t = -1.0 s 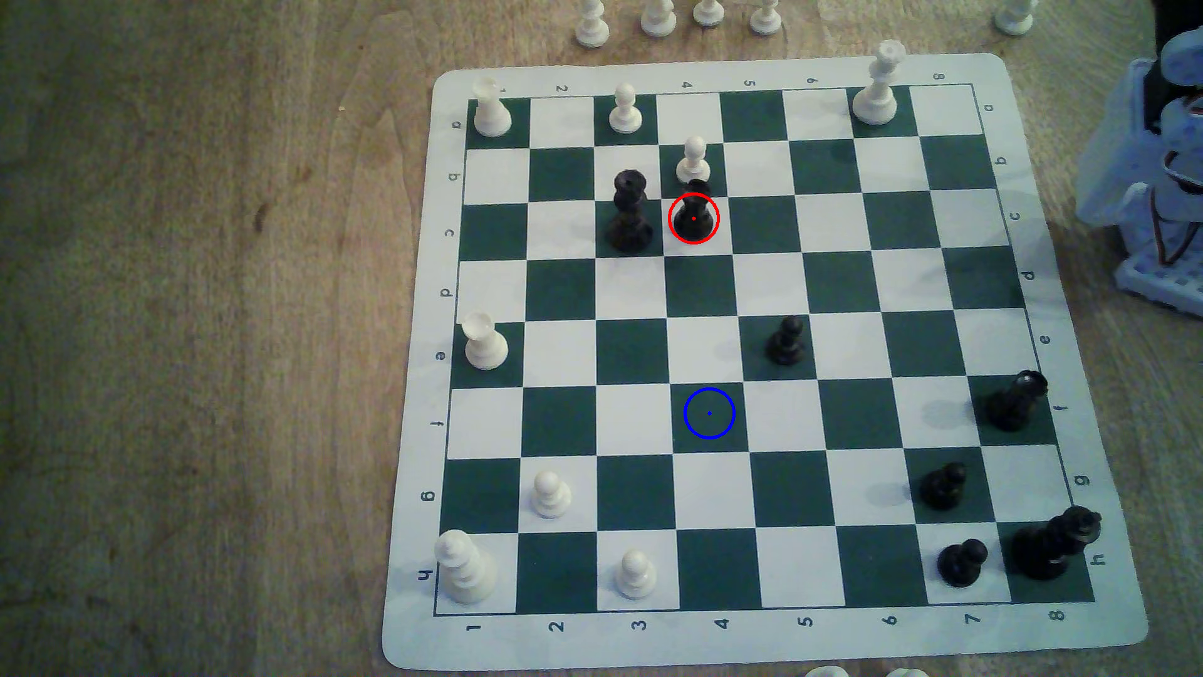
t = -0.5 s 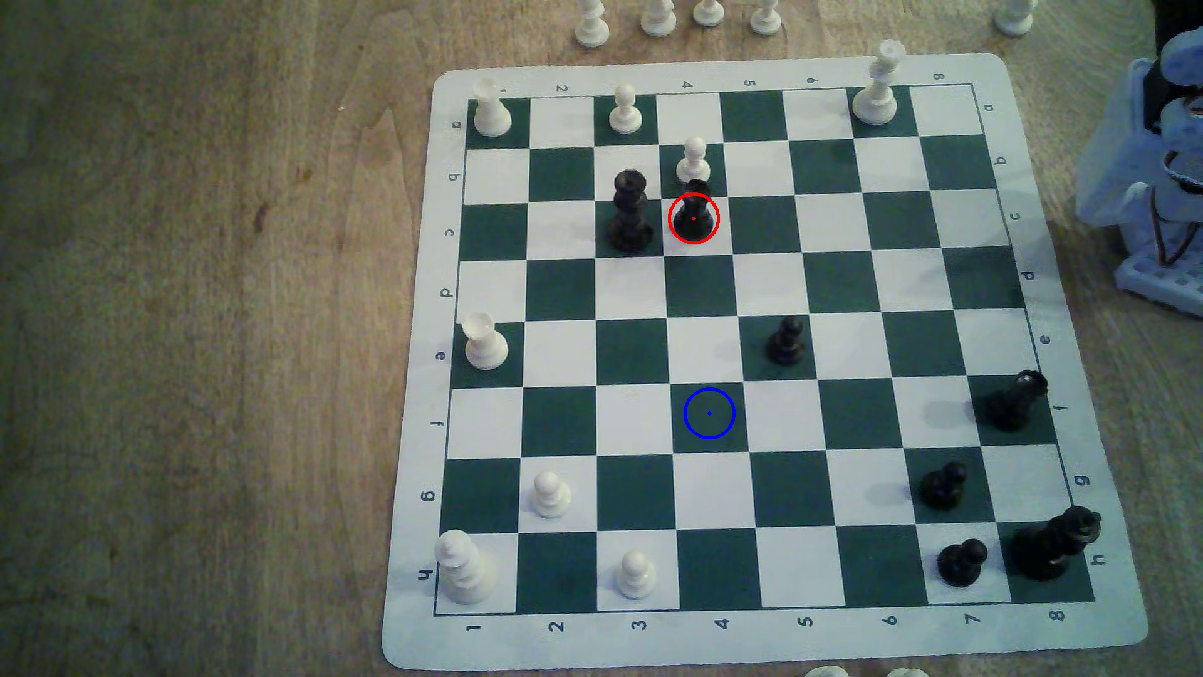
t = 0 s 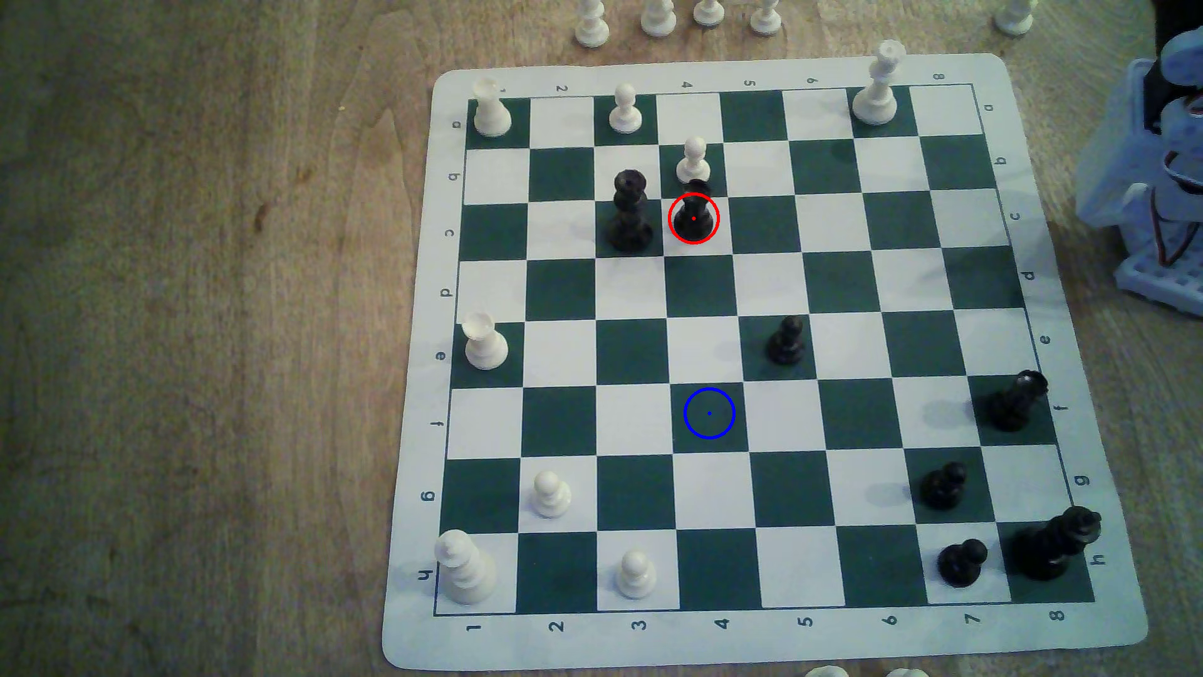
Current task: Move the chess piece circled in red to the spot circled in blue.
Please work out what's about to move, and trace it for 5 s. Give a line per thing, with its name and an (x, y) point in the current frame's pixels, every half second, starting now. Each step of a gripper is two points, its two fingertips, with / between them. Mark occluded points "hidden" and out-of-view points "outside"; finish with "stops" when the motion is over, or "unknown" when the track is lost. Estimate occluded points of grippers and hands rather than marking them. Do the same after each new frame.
gripper: outside outside outside (802, 61)/(806, 31) (780, 165)/(776, 116) (753, 213)/(750, 170) (703, 197)/(704, 143) (688, 204)/(692, 156) (682, 224)/(685, 179) (674, 222)/(676, 195) (688, 227)/(689, 216)

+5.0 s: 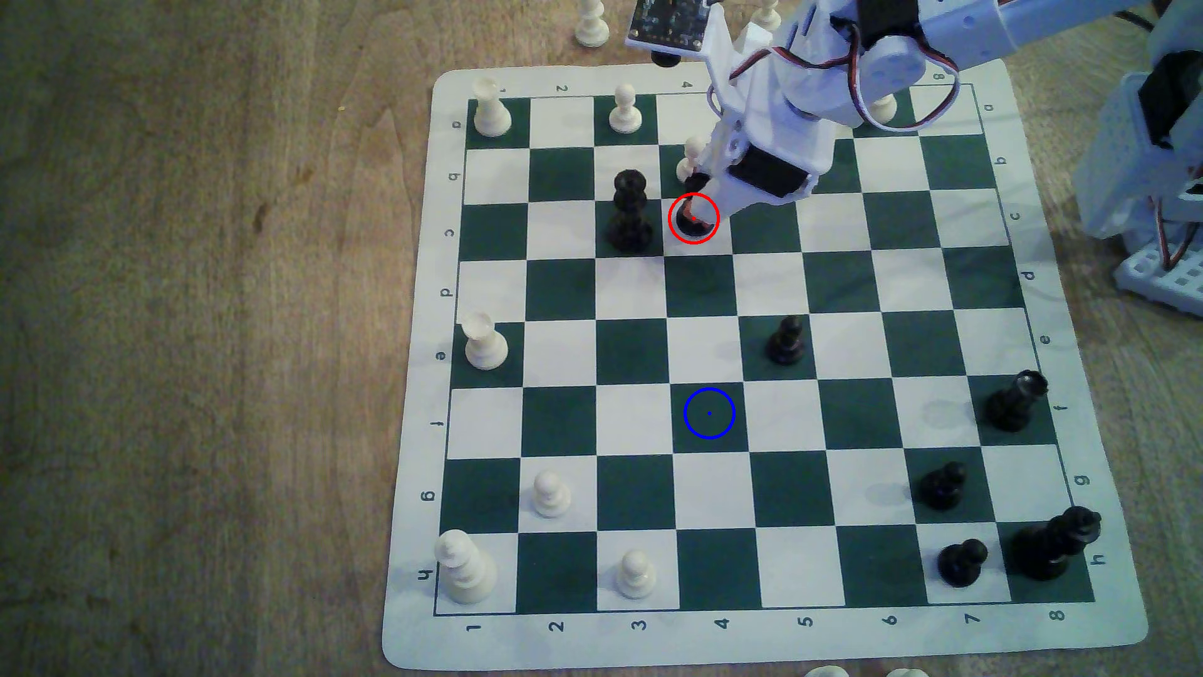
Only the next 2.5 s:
black rook: (695, 207) (712, 246) (709, 350) (709, 372) (709, 394) (710, 405)
gripper: (688, 227)/(689, 216) (706, 273)/(705, 262) (713, 382)/(710, 370) (727, 441)/(723, 429) (712, 425)/(708, 413) (716, 428)/(711, 413)

